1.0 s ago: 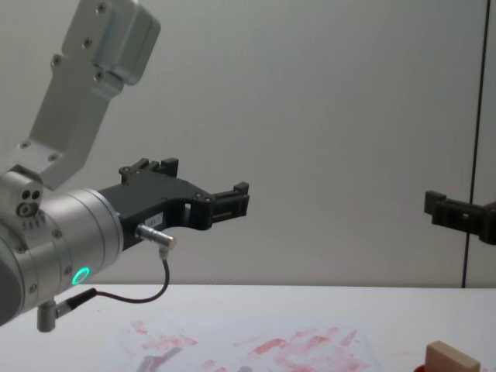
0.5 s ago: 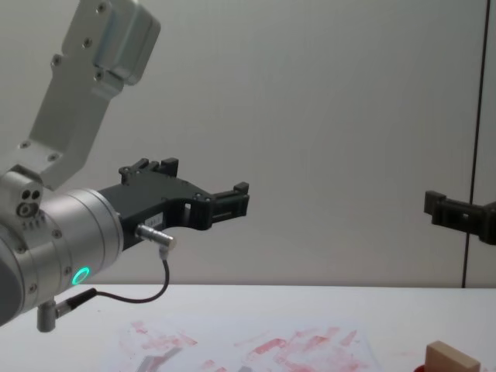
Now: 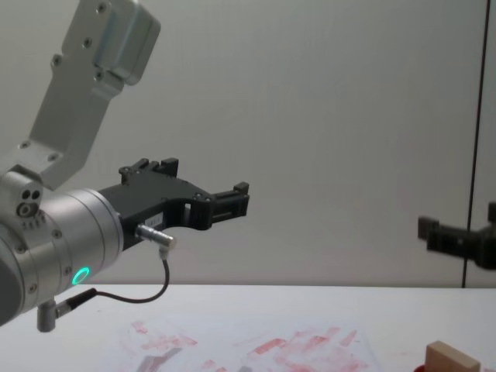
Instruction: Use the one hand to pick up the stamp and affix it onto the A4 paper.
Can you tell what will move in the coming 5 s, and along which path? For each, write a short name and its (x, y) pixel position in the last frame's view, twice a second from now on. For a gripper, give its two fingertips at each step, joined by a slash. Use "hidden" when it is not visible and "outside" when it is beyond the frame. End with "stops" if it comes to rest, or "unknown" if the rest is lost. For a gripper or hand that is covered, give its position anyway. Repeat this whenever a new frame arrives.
wooden block stamp: (452, 366) (452, 366) (452, 366) (452, 366) (453, 364) (429, 333) (388, 346) (348, 359) (335, 369) (353, 358) (378, 344)
right gripper: (424, 228)/(494, 212) (429, 301)/(492, 279) (429, 347)/(489, 322) (431, 369)/(475, 349) (440, 367)/(458, 360) (418, 332)/(438, 326) (377, 347)/(397, 340) (335, 362)/(355, 354) (323, 370)/(343, 365) (341, 360)/(361, 355) (365, 344)/(386, 338)

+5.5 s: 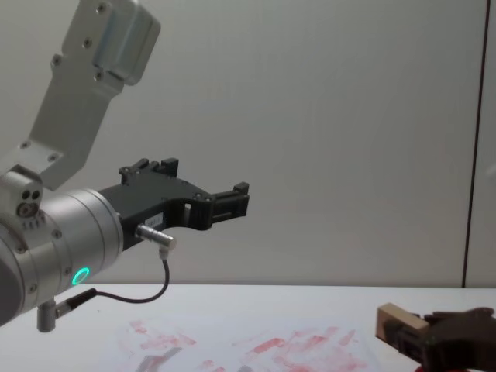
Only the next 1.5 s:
wooden block stamp: (402, 329) (424, 351) (427, 360) (424, 366)
right gripper: (390, 329)/(410, 322) (412, 351)/(433, 344) (409, 348)/(441, 335) (399, 338)/(446, 317)

